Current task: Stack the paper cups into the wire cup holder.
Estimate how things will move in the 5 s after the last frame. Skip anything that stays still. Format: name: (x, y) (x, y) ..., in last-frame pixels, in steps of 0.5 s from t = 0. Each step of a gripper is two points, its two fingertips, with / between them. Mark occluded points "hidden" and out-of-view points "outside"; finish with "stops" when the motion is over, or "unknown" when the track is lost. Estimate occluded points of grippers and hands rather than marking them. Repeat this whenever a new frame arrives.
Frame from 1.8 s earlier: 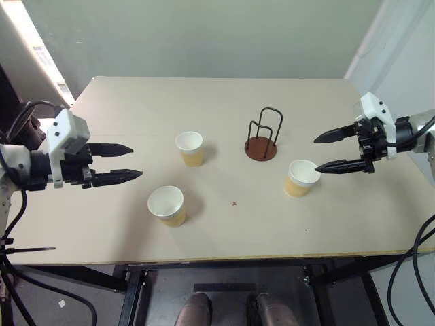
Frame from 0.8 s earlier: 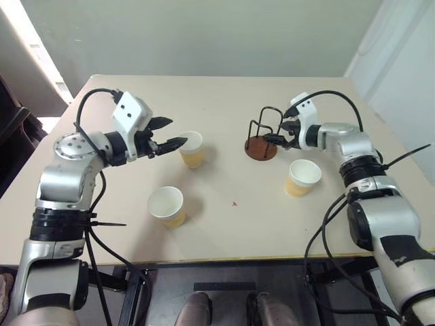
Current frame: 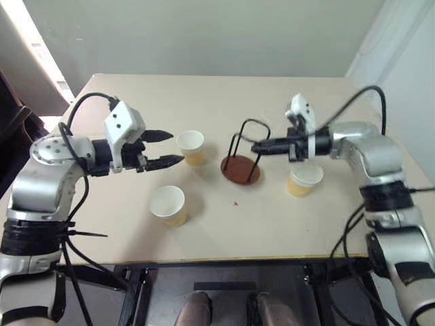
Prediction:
wire cup holder with wooden base: (244, 154) (240, 171) (236, 188) (235, 191) (234, 191) (233, 192) (232, 192) (232, 192) (234, 192) (236, 192) (238, 192)
yellow paper cup: (302, 178) (302, 178) (302, 178) (302, 176) (301, 173) (280, 148) (251, 148) (238, 177) (234, 187) (236, 187) (238, 187)
yellow paper cup: (168, 206) (169, 205) (171, 204) (171, 204) (170, 204) (169, 205) (168, 206) (168, 206) (176, 188) (191, 159) (205, 129)
left gripper: (174, 136)/(185, 158) (180, 147)/(188, 170) (187, 157)/(192, 182) (192, 155)/(196, 180) (195, 155)/(198, 180) (192, 154)/(195, 180) (183, 157)/(187, 183) (173, 156)/(178, 182) (176, 142)/(179, 163) (190, 121)/(191, 137) (205, 101)/(202, 110)
right gripper: (253, 145)/(251, 149) (256, 159)/(258, 176) (258, 173)/(265, 203) (283, 166)/(288, 191) (297, 170)/(296, 185) (290, 150)/(283, 162) (264, 148)/(259, 162) (250, 149)/(257, 178) (255, 141)/(266, 180) (271, 140)/(280, 179) (287, 139)/(293, 178)

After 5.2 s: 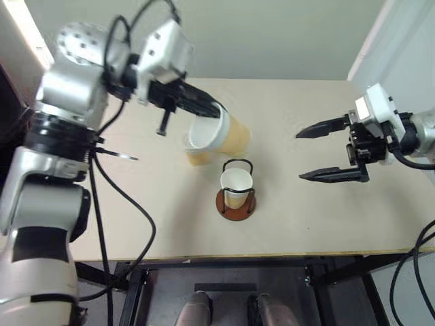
yellow paper cup: (219, 132) (230, 170) (232, 173) (243, 185) (243, 185) (244, 185) (245, 185) (241, 186) stops
yellow paper cup: (196, 147) (196, 147) (199, 147) (199, 147) (199, 148) (203, 146) (206, 144) (244, 115) (241, 166) (238, 168) (241, 180)
left gripper: (222, 109)/(220, 116) (239, 150)/(237, 157) (241, 155)/(239, 162) (255, 148)/(243, 169) (196, 139)/(192, 158) (199, 144)/(198, 157) (205, 145)/(205, 151) (234, 120)/(237, 129) (233, 169)/(234, 177) (230, 173)/(230, 180) (247, 156)/(234, 181)
right gripper: (295, 137)/(298, 176) (302, 146)/(302, 186) (301, 146)/(300, 185) (296, 147)/(296, 187) (266, 113)/(256, 146) (275, 116)/(266, 150) (287, 120)/(278, 155) (309, 132)/(309, 174) (304, 140)/(304, 181) (300, 143)/(299, 184) (295, 144)/(296, 185)

